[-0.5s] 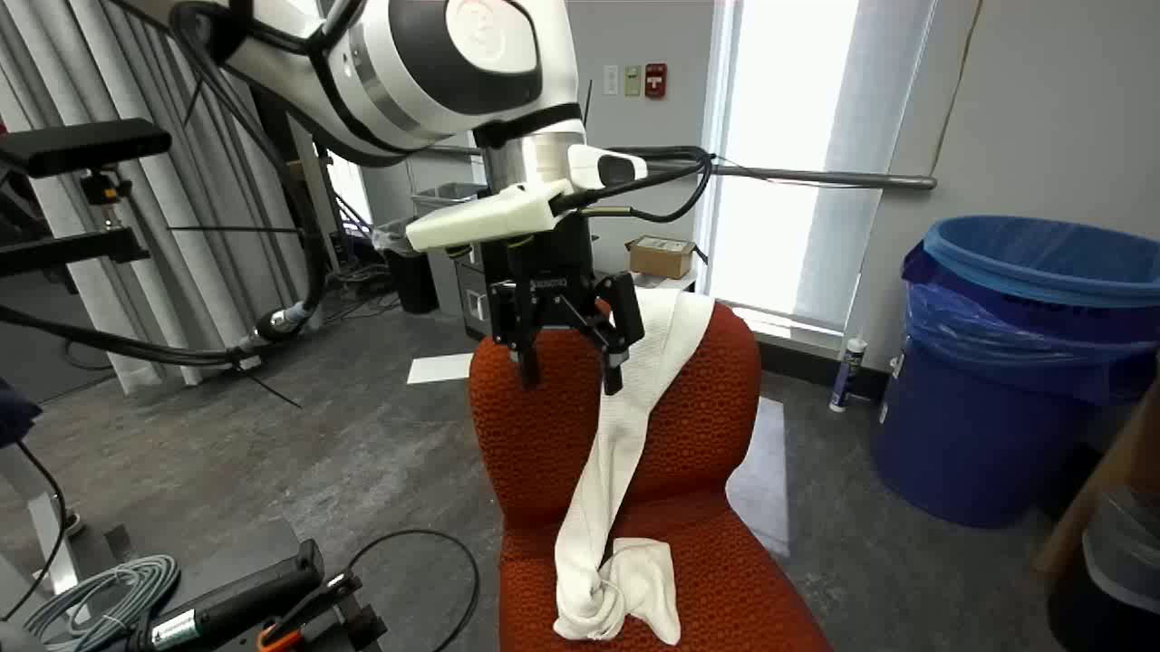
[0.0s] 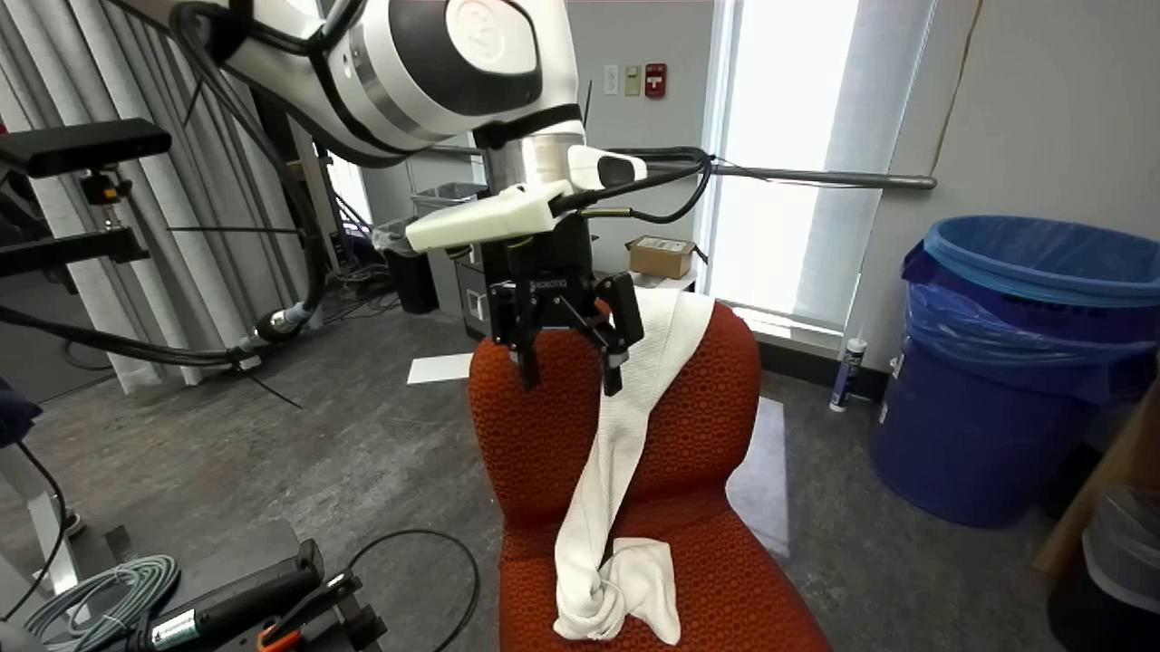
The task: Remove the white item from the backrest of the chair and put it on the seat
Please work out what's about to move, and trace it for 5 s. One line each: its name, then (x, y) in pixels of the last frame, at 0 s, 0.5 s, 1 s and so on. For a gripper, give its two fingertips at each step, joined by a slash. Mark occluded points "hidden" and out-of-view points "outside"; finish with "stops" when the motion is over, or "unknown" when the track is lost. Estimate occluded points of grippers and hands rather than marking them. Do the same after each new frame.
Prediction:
white cloth: (618, 464) (618, 464) (618, 464) (618, 464) (618, 464) (618, 464) (621, 464) (628, 464) (637, 462) (647, 460) (654, 460)
red upholstered chair: (631, 489) (631, 489) (631, 489) (631, 489) (631, 489) (631, 489) (634, 489) (643, 489) (653, 489) (661, 491) (668, 491)
gripper: (615, 390)/(539, 385) (616, 389)/(541, 384) (649, 365)/(578, 363) (681, 355)/(616, 353) (685, 344)/(627, 335) (662, 343)/(609, 330) (666, 354)/(626, 344) (658, 370)/(652, 368) (658, 394)/(658, 394) (618, 466)/(618, 466) (670, 417)/(640, 413)

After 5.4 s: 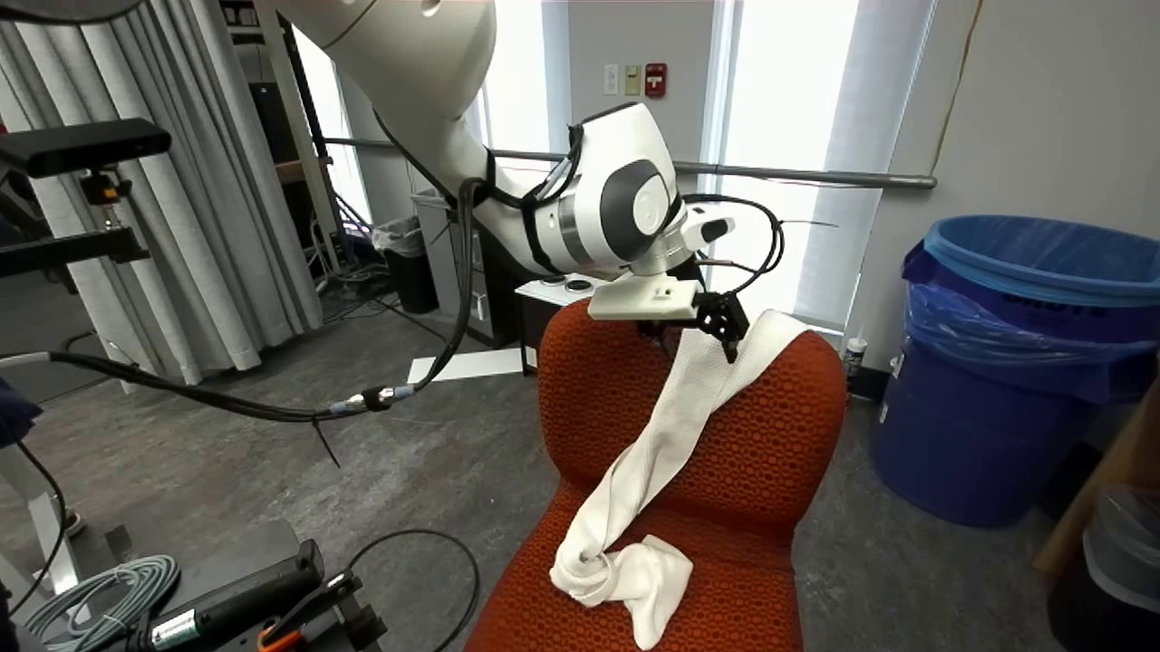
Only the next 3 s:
white cloth: (660, 458) (667, 458) (673, 458) (678, 460) (685, 462) (686, 474) (664, 524)
gripper: (730, 359)/(674, 357) (771, 332)/(715, 331) (751, 352)/(701, 340) (739, 364)/(716, 358) (728, 369)/(728, 369) (724, 385)/(724, 385) (645, 473)/(645, 473)

